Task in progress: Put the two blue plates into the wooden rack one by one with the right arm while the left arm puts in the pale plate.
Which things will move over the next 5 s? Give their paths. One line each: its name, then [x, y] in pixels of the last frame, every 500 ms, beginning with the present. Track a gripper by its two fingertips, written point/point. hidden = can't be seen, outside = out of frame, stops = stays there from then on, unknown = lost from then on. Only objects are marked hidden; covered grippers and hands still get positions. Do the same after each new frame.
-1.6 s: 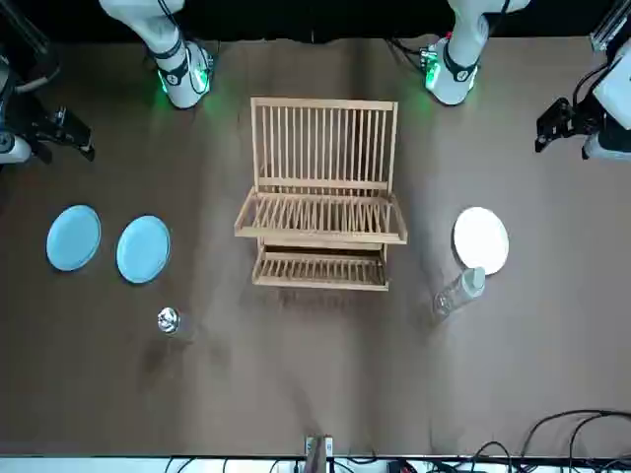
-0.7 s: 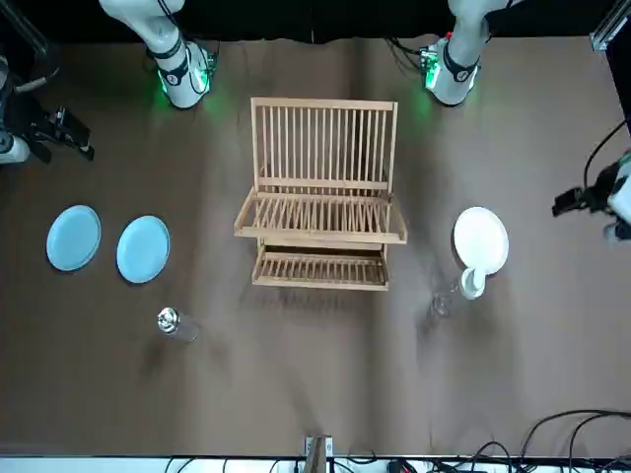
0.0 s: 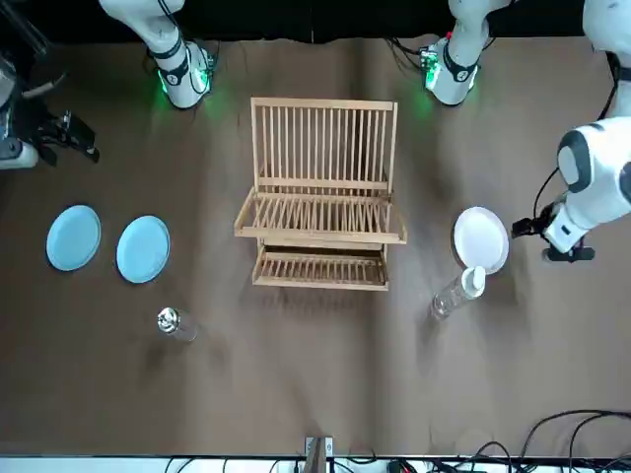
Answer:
pale plate: [481, 240] [481, 240] [481, 240] [482, 239] [500, 186] [466, 119] [401, 113] [381, 138] [371, 147] [363, 155] [361, 157]
blue plate: [143, 249] [143, 249] [143, 249] [143, 249] [143, 249] [143, 249] [143, 249] [146, 249] [143, 236] [140, 222] [128, 178]
left gripper: [97, 162]/[94, 156] [111, 188]/[108, 188] [125, 215]/[123, 220] [120, 234]/[119, 240] [121, 245]/[121, 250] [123, 247]/[124, 252] [126, 246]/[127, 251] [127, 246]/[128, 250] [122, 235]/[123, 239] [116, 222]/[117, 226] [104, 180]/[104, 185]
right gripper: [513, 230]/[513, 236] [506, 231]/[506, 237] [500, 233]/[500, 238] [504, 233]/[504, 237] [529, 182]/[529, 186] [497, 119]/[498, 125] [432, 111]/[431, 119] [410, 131]/[409, 138] [408, 151]/[410, 162] [407, 172]/[413, 186] [458, 197]/[460, 205]

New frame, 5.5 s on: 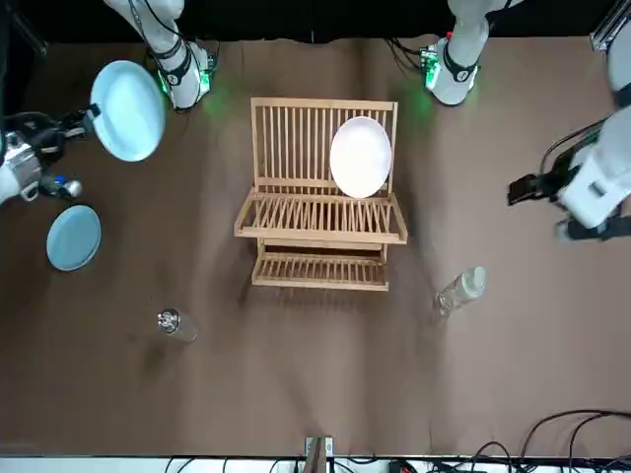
blue plate: [127, 111] [205, 113] [249, 130] [275, 137] [277, 145] [275, 152] stops
left gripper: [98, 108]/[100, 114] [174, 105]/[178, 112] [221, 113]/[224, 121] [249, 117]/[251, 123] [253, 124]/[254, 130] [253, 123]/[250, 123] [222, 129]/[215, 122] [155, 158]/[148, 158] [85, 203]/[80, 212] [57, 226]/[54, 231] [43, 224]/[44, 229]
right gripper: [509, 197]/[510, 204] [536, 168]/[537, 173] [535, 165]/[537, 171] [535, 151]/[537, 157] [518, 152]/[520, 158] [523, 150]/[525, 156] [529, 150]/[531, 156] [521, 151]/[523, 157] [512, 156]/[514, 163] [510, 156]/[512, 163] [506, 161]/[507, 168]

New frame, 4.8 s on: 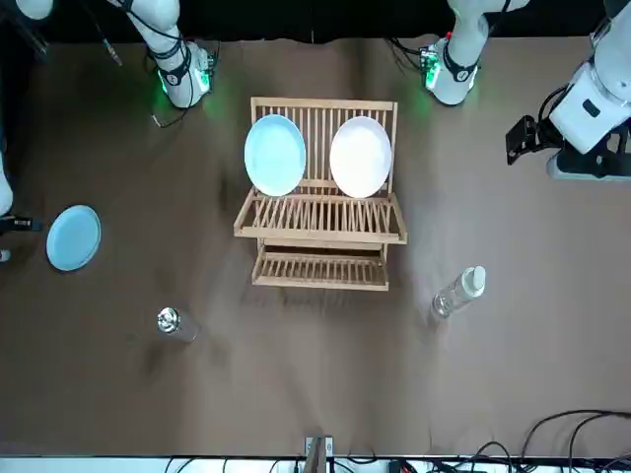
blue plate: [74, 237] [74, 237] [74, 237] [77, 236] [90, 227] [103, 208] [106, 176] [127, 137] [195, 132] [244, 139] [265, 141]
left gripper: [41, 224]/[41, 229] [46, 224]/[48, 229] [56, 226]/[57, 230] [61, 228]/[62, 231] [71, 222]/[72, 225] [81, 207]/[82, 211] [84, 175]/[84, 179] [100, 132]/[101, 137] [166, 120]/[168, 125] [216, 124]/[218, 129] [237, 126]/[238, 130]
right gripper: [508, 158]/[510, 165] [502, 167]/[504, 174] [502, 168]/[504, 175] [498, 167]/[500, 174] [495, 167]/[496, 173] [493, 170]/[494, 177] [491, 176]/[493, 183] stops

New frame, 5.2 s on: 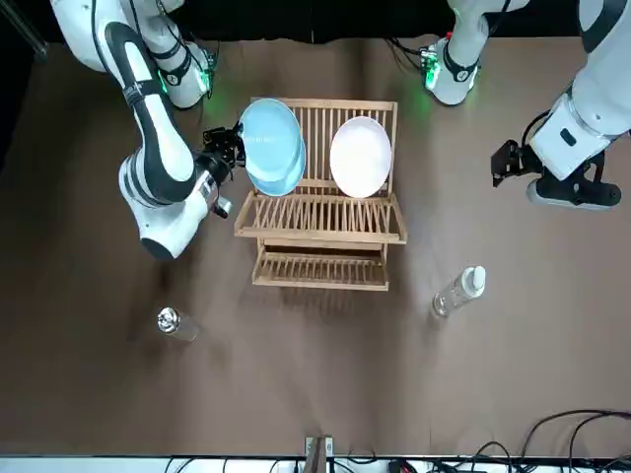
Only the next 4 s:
blue plate: [269, 140] [269, 143] [273, 160] stops
left gripper: [242, 126]/[243, 130] [242, 127]/[242, 130] [243, 137]/[237, 126] [218, 145]/[213, 136] [180, 160]/[176, 158] [141, 176]/[139, 179] [111, 179]/[109, 184] [107, 162]/[104, 156] [107, 165]/[104, 158]

